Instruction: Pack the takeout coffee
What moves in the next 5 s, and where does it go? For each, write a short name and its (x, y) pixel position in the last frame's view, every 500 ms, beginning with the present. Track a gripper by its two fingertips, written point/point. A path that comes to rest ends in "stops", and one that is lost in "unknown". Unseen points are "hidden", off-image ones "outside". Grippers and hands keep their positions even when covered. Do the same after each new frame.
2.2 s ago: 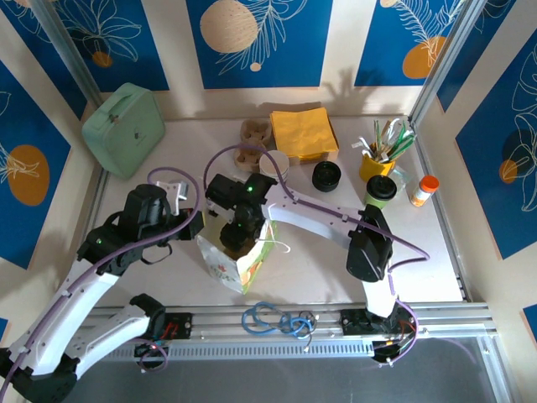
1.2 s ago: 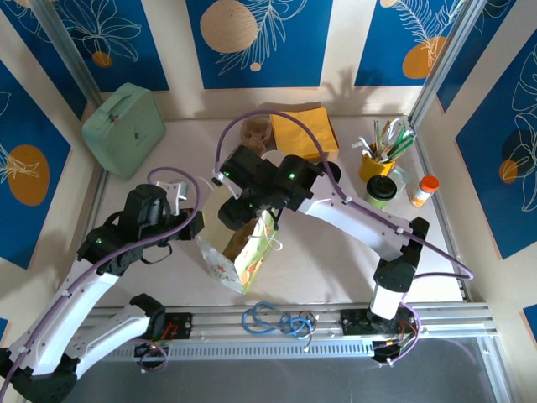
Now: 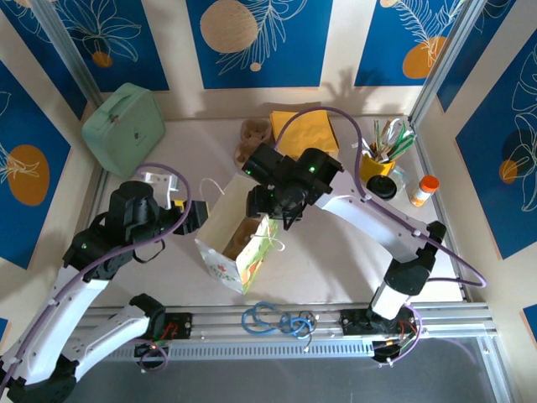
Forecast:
printed paper bag: (237, 234) (237, 234) (233, 233) (225, 239) (224, 242) (232, 231) (248, 220) (261, 217) (268, 213) stops
brown pulp cup carrier: (242, 242) (242, 242) (238, 240) (233, 238) (230, 238) (238, 235) (253, 234) (264, 232) (269, 229) stops
robot's left gripper: (186, 203)/(206, 205) (186, 204)/(207, 205) (165, 200)/(188, 200) (150, 201)/(175, 200) (146, 203)/(171, 201) (147, 203)/(172, 201) (148, 204)/(173, 202) (153, 203)/(178, 201) (154, 203)/(180, 201) (156, 203)/(182, 201) (169, 198)/(198, 199)
robot's right gripper: (257, 211)/(282, 213) (257, 217)/(269, 218) (253, 212)/(257, 211) (243, 210)/(243, 210) (239, 212)/(239, 212) (246, 205)/(246, 205) (265, 195)/(265, 195) (283, 193)/(283, 193) (289, 186)/(291, 187) (294, 178)/(309, 181) (346, 169)/(377, 177)

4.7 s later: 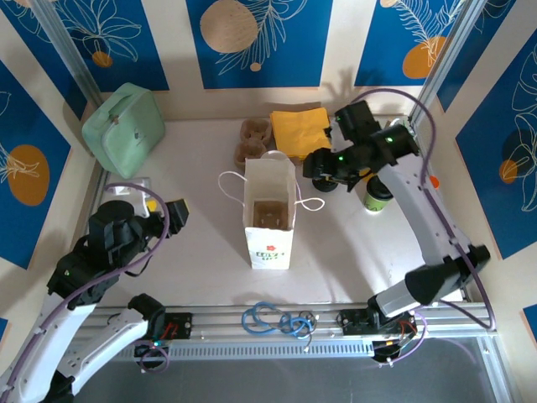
robot's left gripper: (158, 202)/(184, 200) (177, 195)/(207, 198) (189, 192)/(218, 198) (189, 194)/(219, 201) (188, 196)/(218, 204) stops
robot's right gripper: (309, 174)/(329, 177) (366, 172)/(400, 184) (379, 183)/(410, 195) (370, 187)/(400, 195) (372, 181)/(400, 187) (373, 183)/(397, 189) (372, 185)/(396, 190) stops

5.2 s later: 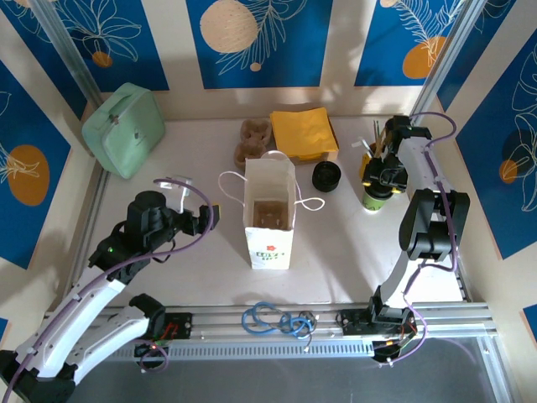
printed paper bag: (270, 212) (270, 212) (270, 212) (270, 212) (269, 212) (264, 211) (258, 210) (264, 208) (267, 211) stops
green coffee cup with black lid: (377, 194) (364, 199) (349, 187) (333, 174) (317, 162) (303, 165) (289, 167) (287, 162) (269, 191) (267, 201) (266, 209)
robot's left gripper: (186, 196)/(216, 205) (185, 197)/(216, 206) (185, 197)/(215, 206) (185, 196)/(216, 206) (187, 198)/(217, 208) (191, 200)/(220, 210) (204, 200)/(228, 211) (216, 201)/(239, 213) (223, 198)/(246, 212) (223, 199)/(245, 213) (216, 205)/(238, 221)
robot's right gripper: (370, 186)/(391, 190) (358, 191)/(380, 194) (334, 189)/(357, 189) (325, 174)/(350, 172) (313, 153)/(337, 152) (295, 153)/(318, 152) (286, 162)/(310, 160) (290, 155)/(314, 153) (264, 185)/(287, 180) (261, 198)/(283, 192) (256, 206)/(277, 198)

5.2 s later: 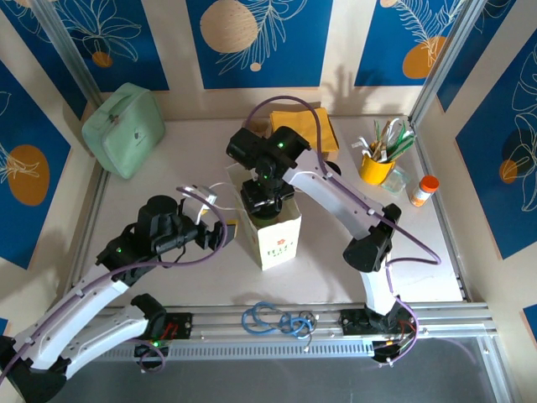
green coffee cup with black lid: (266, 212) (272, 215) (274, 217) (274, 220) (274, 222) (274, 222) (274, 222) (274, 222) (272, 225) stops
robot's right gripper: (257, 206)/(278, 198) (265, 214)/(285, 205) (266, 223)/(285, 214) (266, 226)/(284, 218) (266, 227)/(285, 219) (266, 227)/(284, 219) (266, 227)/(284, 219) (265, 227)/(283, 219) (264, 228)/(282, 221) stops

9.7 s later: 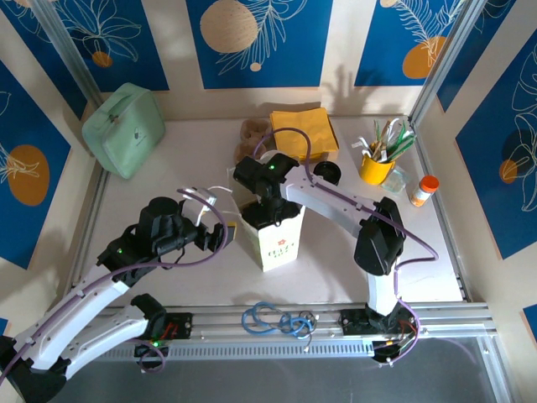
robot's left gripper: (211, 207)/(234, 224) (210, 207)/(234, 224) (210, 207)/(234, 224) (210, 207)/(233, 223) (209, 208)/(233, 224) (209, 209)/(233, 225) (210, 208)/(235, 223) (210, 202)/(235, 216) (201, 198)/(229, 210) (191, 194)/(222, 205) (191, 194)/(222, 206)
robot's right gripper: (258, 230)/(287, 220) (257, 225)/(286, 216) (257, 222)/(286, 213) (259, 219)/(284, 211) (259, 212)/(281, 203) (255, 198)/(279, 188) (263, 184)/(289, 175) (299, 173)/(329, 167) (312, 137)/(340, 135) (300, 136)/(324, 135) (298, 135)/(322, 135)

